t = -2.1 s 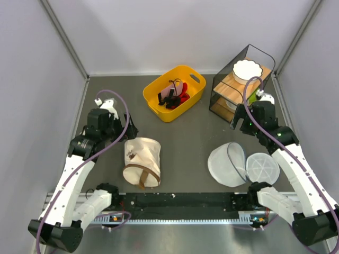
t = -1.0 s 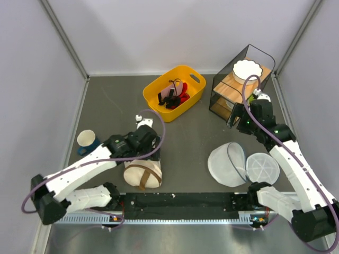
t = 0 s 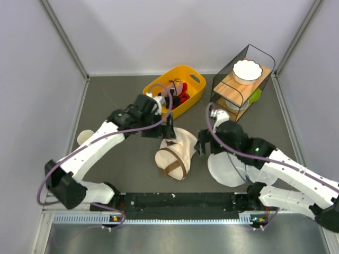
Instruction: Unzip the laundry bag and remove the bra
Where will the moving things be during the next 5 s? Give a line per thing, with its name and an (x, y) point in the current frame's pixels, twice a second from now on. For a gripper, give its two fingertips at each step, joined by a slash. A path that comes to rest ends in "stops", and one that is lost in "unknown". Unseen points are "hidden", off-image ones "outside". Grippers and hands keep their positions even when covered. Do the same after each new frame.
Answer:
cream laundry bag with brown trim: (176, 153) (177, 153) (176, 149) (173, 143) (172, 147) (167, 146) (170, 146) (173, 141) (179, 138) stops
robot's left gripper: (157, 136)/(174, 136) (125, 130)/(142, 127) (126, 135)/(143, 134) (150, 138)/(158, 144) (160, 145)/(160, 145) (159, 141)/(159, 141) (161, 142)/(162, 141) (152, 133)/(162, 131) (164, 155)/(172, 160) (171, 149)/(177, 152) (173, 147)/(178, 150)
robot's right gripper: (195, 147)/(212, 141) (168, 160)/(179, 151) (180, 137)/(181, 137) (176, 134)/(176, 134) (173, 136)/(185, 134) (188, 143)/(201, 149) (176, 142)/(185, 148) (182, 143)/(183, 143) (187, 140)/(187, 140) stops

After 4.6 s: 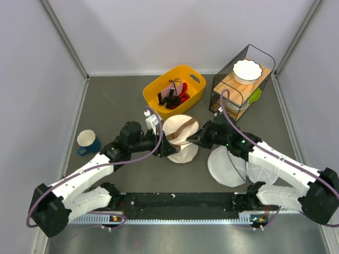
cream laundry bag with brown trim: (181, 139) (181, 138) (182, 138) (181, 139) (182, 142) (180, 142) (177, 140) (174, 138) (176, 139) (177, 142) (176, 145)
robot's left gripper: (172, 147)/(178, 150) (174, 148)/(179, 151) (177, 148)/(177, 148) (170, 147)/(170, 147) (166, 140)/(166, 140) (166, 148)/(166, 148) (166, 150)/(166, 150) (167, 151)/(167, 151) (165, 149)/(165, 149) (160, 150)/(160, 150) (163, 156)/(163, 156)
robot's right gripper: (188, 139)/(188, 139) (189, 138)/(189, 139) (189, 138)/(189, 139) (190, 140)/(190, 140) (194, 144)/(194, 145) (189, 132)/(199, 133) (191, 150)/(202, 156) (174, 143)/(182, 149) (184, 141)/(184, 142) (184, 141)/(188, 142) (195, 138)/(205, 146)

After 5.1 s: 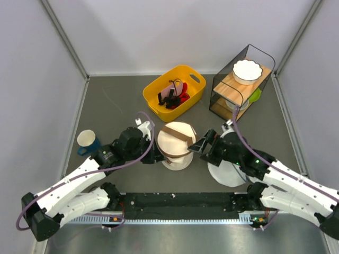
cream laundry bag with brown trim: (176, 146) (177, 148) (184, 142) (187, 145) (185, 144) (184, 143) (184, 143) (184, 142) (184, 144) (182, 147) (183, 149)
robot's left gripper: (165, 158)/(165, 158) (171, 164)/(171, 164) (166, 157)/(166, 157) (167, 160)/(167, 160) (174, 165)/(181, 168) (173, 161)/(183, 164) (177, 159)/(181, 160) (178, 159)/(178, 159) (165, 152)/(165, 152) (167, 157)/(167, 157) (179, 171)/(179, 171)
robot's right gripper: (189, 147)/(200, 156) (182, 149)/(185, 151) (193, 138)/(193, 139) (194, 146)/(194, 146) (191, 141)/(191, 141) (190, 140)/(190, 140) (190, 140)/(190, 140) (190, 139)/(190, 140) (193, 143)/(193, 143) (199, 135)/(211, 140) (192, 150)/(205, 159)

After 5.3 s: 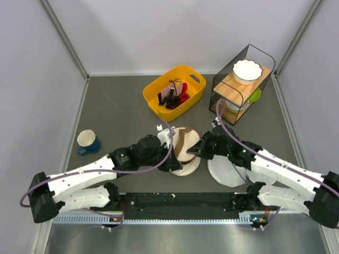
cream laundry bag with brown trim: (184, 151) (184, 148) (187, 158) (188, 160) (187, 158) (186, 153) (190, 152) (192, 152) (192, 152) (190, 152) (186, 151)
robot's left gripper: (182, 167)/(182, 167) (166, 153)/(166, 153) (168, 158)/(168, 158) (170, 162)/(170, 162) (172, 168)/(172, 168) (166, 158)/(166, 158) (164, 148)/(170, 152) (164, 141)/(176, 148) (167, 145)/(179, 152) (183, 141)/(195, 151) (193, 151)/(205, 164)
robot's right gripper: (189, 151)/(189, 152) (192, 145)/(192, 145) (194, 143)/(207, 146) (197, 153)/(209, 160) (196, 158)/(196, 158) (193, 148)/(194, 147) (197, 148)/(198, 148) (203, 139)/(215, 139) (207, 143)/(216, 144) (208, 141)/(208, 141) (202, 140)/(202, 140)

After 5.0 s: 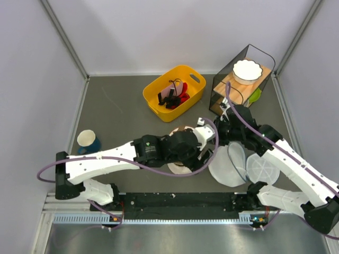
cream laundry bag with brown trim: (185, 151) (182, 151) (180, 151) (177, 152) (177, 153) (177, 154) stops
red bra: hidden hidden (184, 145) (178, 147) (175, 148) (174, 148) (175, 150) (176, 147) (178, 137) (180, 107) (181, 69)
robot's left gripper: (194, 151)/(205, 164) (191, 150)/(191, 150) (180, 142)/(180, 142) (169, 145)/(169, 145) (167, 141)/(167, 141) (157, 143)/(157, 143) (161, 147)/(161, 147) stops
robot's right gripper: (202, 140)/(202, 140) (202, 139)/(202, 139) (200, 131)/(212, 133) (188, 139)/(199, 139) (178, 147)/(186, 147) (186, 151)/(193, 151) (167, 148)/(181, 145) (170, 150)/(170, 150) (177, 125)/(177, 125) (180, 91)/(180, 90) (181, 47)/(181, 47)

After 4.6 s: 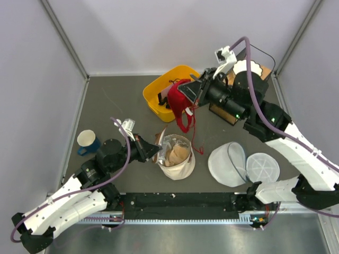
red bra: (181, 103) (181, 65) (183, 41) (182, 38) (182, 35) (181, 41) (175, 63) (176, 75) (179, 82) stops
robot's left gripper: (161, 147)/(161, 147) (161, 147)/(161, 147) (161, 147)/(161, 147) (161, 147)/(161, 147) (162, 147)/(162, 147) (162, 147)/(162, 147) (162, 147)/(162, 147) (161, 148)/(161, 148) (161, 149)/(161, 149) (156, 147)/(156, 147) (153, 146)/(153, 146)
robot's right gripper: (180, 86)/(180, 86) (181, 41)/(181, 41) (183, 12)/(183, 12) (177, 15)/(177, 15) (181, 3)/(181, 3) (177, 11)/(177, 11) (169, 47)/(169, 47) (177, 71)/(178, 71) (174, 69)/(189, 71) (184, 96)/(191, 95) (173, 147)/(177, 145)

